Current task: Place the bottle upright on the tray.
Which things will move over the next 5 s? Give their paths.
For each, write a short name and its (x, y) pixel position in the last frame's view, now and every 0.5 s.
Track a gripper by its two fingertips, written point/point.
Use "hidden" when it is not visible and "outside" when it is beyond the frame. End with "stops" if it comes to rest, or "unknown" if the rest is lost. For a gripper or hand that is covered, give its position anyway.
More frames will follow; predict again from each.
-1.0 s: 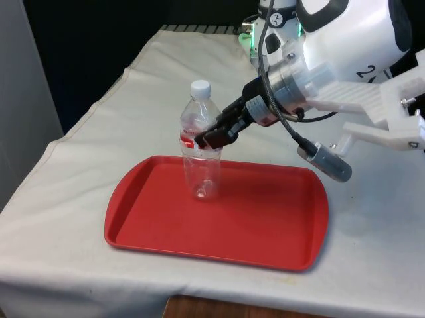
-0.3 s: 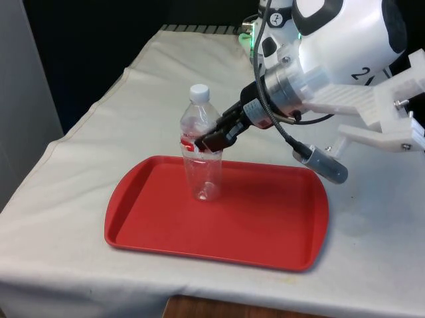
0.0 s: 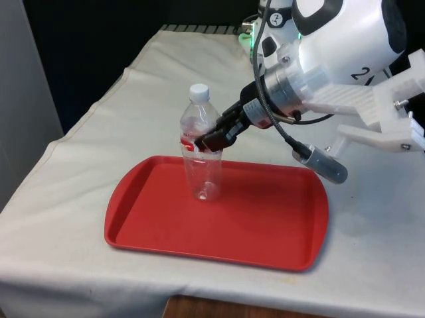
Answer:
black robot gripper: (198, 146)/(202, 137) (195, 152)/(205, 130) (195, 152)/(205, 130) (196, 140)/(205, 120) (196, 128)/(206, 110) (196, 113)/(205, 99) (193, 96)/(204, 85) (191, 82)/(202, 74) (188, 76)/(201, 68) (186, 73)/(202, 63) (187, 62)/(208, 48)

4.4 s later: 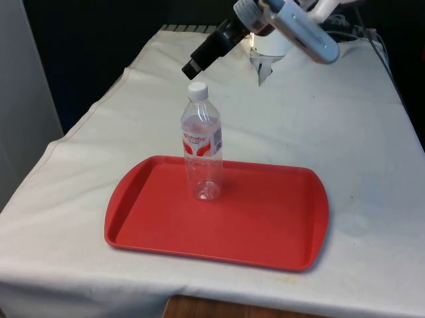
black robot gripper: (186, 75)/(201, 66) (187, 64)/(207, 51) (188, 53)/(212, 36) (190, 41)/(218, 21) (194, 29)/(224, 10) (195, 27)/(226, 8) (195, 22)/(226, 5) (194, 17)/(225, 2) (194, 16)/(225, 1) (193, 21)/(226, 4) (194, 33)/(226, 14)

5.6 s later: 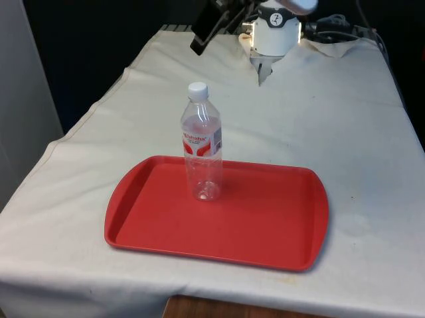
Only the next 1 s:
black robot gripper: (195, 52)/(229, 32) (199, 59)/(233, 40) (198, 63)/(233, 45)

